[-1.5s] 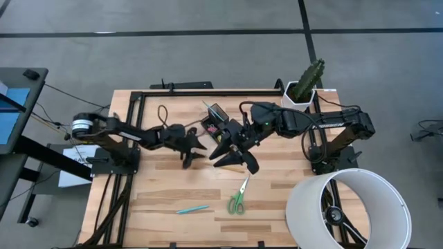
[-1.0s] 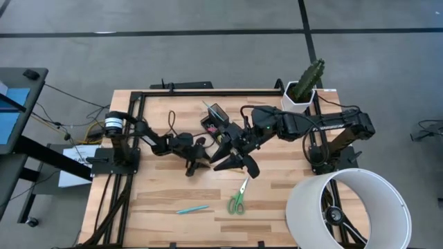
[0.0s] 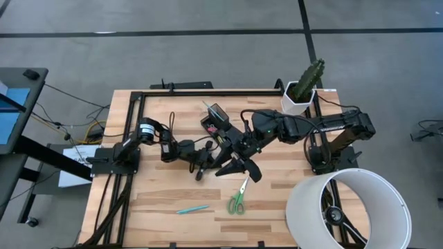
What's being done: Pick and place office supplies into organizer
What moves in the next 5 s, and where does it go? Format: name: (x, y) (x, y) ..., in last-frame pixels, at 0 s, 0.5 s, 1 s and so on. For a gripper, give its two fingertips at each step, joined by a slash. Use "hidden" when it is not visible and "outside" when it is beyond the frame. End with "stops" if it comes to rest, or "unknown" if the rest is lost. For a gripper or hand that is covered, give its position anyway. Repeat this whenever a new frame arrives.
robot's right gripper: (215, 175)/(211, 168) (223, 184)/(221, 180) (229, 178)/(229, 173) (238, 169)/(239, 164) (236, 177)/(237, 172) (234, 174)/(236, 170) (236, 176)/(237, 172) (240, 176)/(242, 172) stops

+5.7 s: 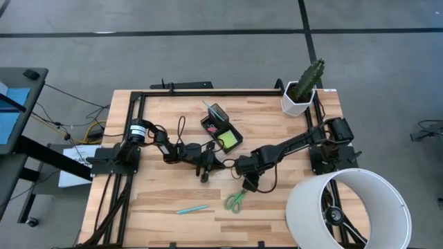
yellow pencil: (224, 167) (224, 167) (224, 167) (224, 167) (223, 167) (223, 166) (223, 152) (221, 125) (218, 115) stops
robot's left gripper: (222, 170)/(221, 171) (222, 170)/(221, 171) (222, 170)/(221, 172) (222, 170)/(221, 172) (222, 170)/(222, 171) (223, 169)/(222, 170) (219, 153)/(219, 155) (214, 109)/(214, 110) (207, 111)/(206, 111) (219, 112)/(217, 114) (221, 108)/(218, 111)
robot's right gripper: (252, 176)/(253, 171) (249, 174)/(251, 169) (247, 173)/(248, 169) (249, 174)/(250, 170) (248, 173)/(249, 172) (238, 172)/(238, 172) (237, 149)/(237, 149) (232, 139)/(232, 139) (234, 142)/(234, 142) (234, 143)/(234, 143) (239, 145)/(239, 145)

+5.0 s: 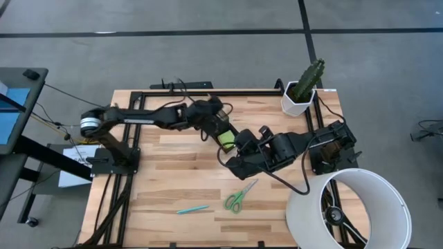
robot's left gripper: (221, 108)/(218, 111) (195, 143)/(194, 148) (164, 180)/(163, 185) (167, 183)/(168, 188) (174, 200)/(174, 205) (177, 209)/(176, 214) (177, 208)/(177, 213) (177, 209)/(177, 214) (176, 214)/(176, 215) stops
robot's right gripper: (239, 145)/(239, 145) (237, 144)/(237, 144) (234, 141)/(234, 141) (231, 132)/(231, 132) (230, 132)/(230, 132) (230, 132)/(230, 132) (231, 132)/(231, 132) (234, 130)/(234, 130) (234, 129)/(234, 129) (229, 154)/(229, 154) (220, 171)/(220, 171)

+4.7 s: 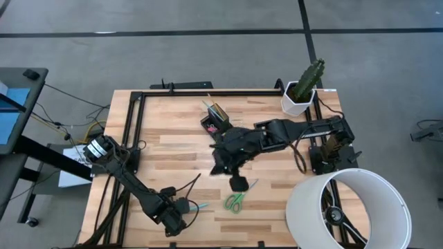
robot's left gripper: (178, 212)/(178, 212) (177, 213)/(177, 213) (178, 212)/(178, 212) (179, 211)/(179, 211) (178, 212)/(178, 212) (178, 211)/(178, 211) (179, 212)/(179, 212) (180, 212)/(180, 212) (180, 212)/(180, 212) (182, 210)/(182, 210) (182, 204)/(182, 204)
robot's right gripper: (211, 172)/(211, 172) (244, 161)/(244, 161) (221, 169)/(221, 169) (208, 196)/(208, 196) (208, 215)/(205, 213) (212, 210)/(209, 206) (206, 199)/(203, 194) (205, 200)/(202, 195) (204, 207)/(202, 202) (203, 203)/(203, 202) (199, 199)/(199, 197)

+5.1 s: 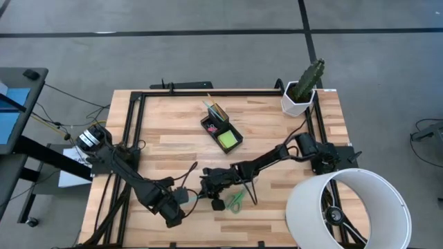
teal pen: (189, 199) (189, 192) (184, 172) (190, 134) (208, 107) (212, 107) (212, 105) (209, 102) (211, 108) hidden hidden
robot's left gripper: (181, 203)/(181, 203) (181, 197)/(182, 200) (178, 165)/(180, 170) (159, 118)/(162, 123) (150, 105)/(154, 110) (151, 102)/(155, 107) stops
robot's right gripper: (198, 196)/(198, 195) (197, 194)/(197, 193) (192, 180)/(192, 179) (196, 133)/(196, 132) (226, 114)/(227, 114) (229, 121)/(230, 120) (231, 120)/(232, 119) (211, 106)/(212, 105) (217, 112)/(218, 112) (219, 115)/(220, 114) (216, 116)/(219, 114)

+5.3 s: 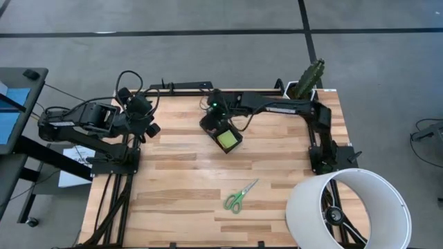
green-handled scissors: (239, 197) (239, 197) (239, 197) (239, 197) (239, 197) (237, 197) (228, 194) (211, 173) (214, 152) (217, 131) (219, 114)
robot's left gripper: (152, 101)/(156, 106) (159, 109)/(162, 114) (165, 113)/(168, 118) (167, 117)/(169, 122) (166, 117)/(169, 122) (166, 117)/(169, 122) (166, 117)/(169, 122) (166, 112)/(168, 117) (154, 89)/(156, 91) (150, 83)/(150, 84) (146, 83)/(146, 83)
robot's right gripper: (211, 114)/(214, 112) (228, 159)/(229, 156) (233, 188)/(232, 184) (232, 201)/(231, 198) (228, 198)/(227, 195) (231, 199)/(230, 196) (221, 199)/(220, 198) (208, 173)/(208, 173) (200, 108)/(200, 107) (209, 79)/(210, 79) (213, 91)/(213, 91)

